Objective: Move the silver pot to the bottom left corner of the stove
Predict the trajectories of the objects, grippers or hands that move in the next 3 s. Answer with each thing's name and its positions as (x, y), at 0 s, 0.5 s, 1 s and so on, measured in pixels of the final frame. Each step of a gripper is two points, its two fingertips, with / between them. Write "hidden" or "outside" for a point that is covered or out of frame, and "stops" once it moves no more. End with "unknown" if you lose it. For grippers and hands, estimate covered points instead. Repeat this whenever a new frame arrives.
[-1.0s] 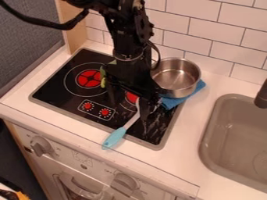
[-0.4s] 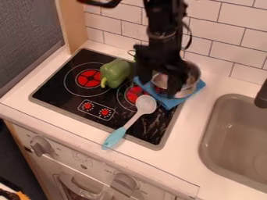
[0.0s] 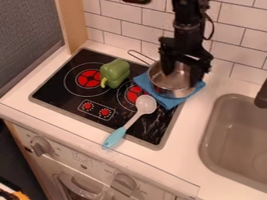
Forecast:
silver pot: (174, 78) (176, 78) (173, 70) (162, 64) (122, 70) (83, 77) (59, 81)
black robot gripper: (167, 75)/(194, 87) (185, 84)/(204, 92) (189, 78)/(200, 83) (182, 71)/(186, 75) (141, 76)/(146, 81) (101, 82)/(106, 87) (77, 85)/(83, 91)

